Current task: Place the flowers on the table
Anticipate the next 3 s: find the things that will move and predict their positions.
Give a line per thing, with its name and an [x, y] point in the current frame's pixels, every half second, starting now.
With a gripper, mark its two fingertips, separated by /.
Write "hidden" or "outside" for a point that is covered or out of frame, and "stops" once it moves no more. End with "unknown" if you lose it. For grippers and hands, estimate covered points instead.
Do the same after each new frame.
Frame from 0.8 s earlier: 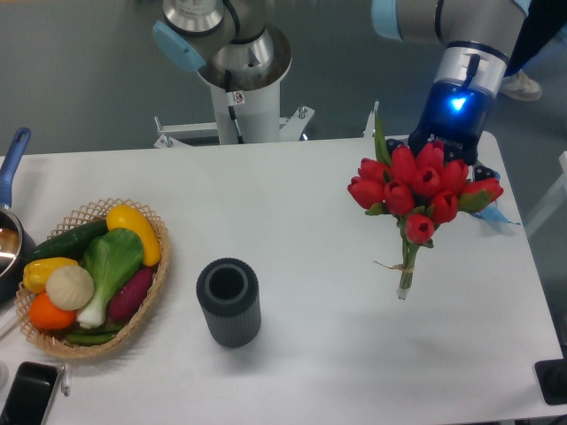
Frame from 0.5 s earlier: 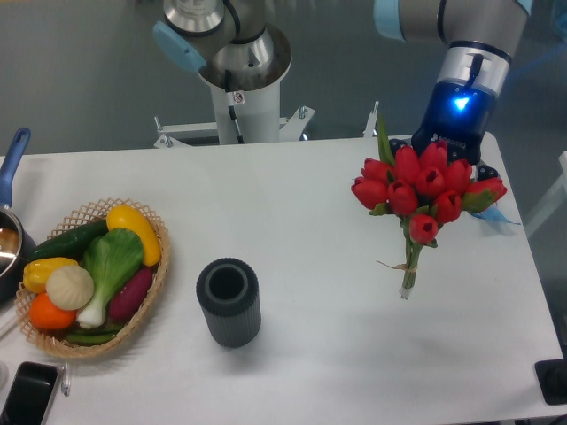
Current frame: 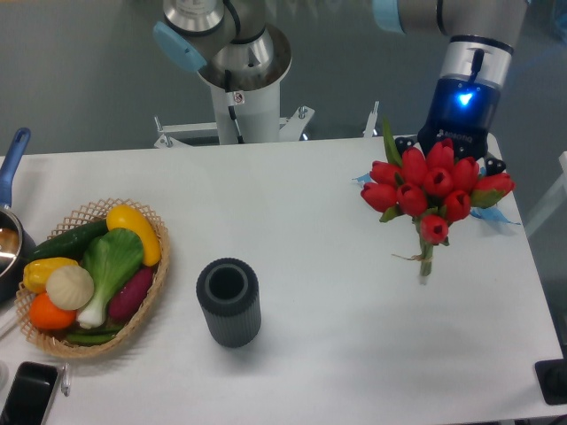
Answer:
red tulip bouquet: [432, 191] [420, 223] [389, 278] [372, 308] [368, 319] [364, 329] [363, 331]
gripper: [438, 226]/[412, 218] [448, 219]/[424, 216] [406, 273]/[388, 266] [396, 303]/[379, 294] [399, 318]/[362, 298] [432, 302]/[378, 283] [476, 224]/[416, 206]

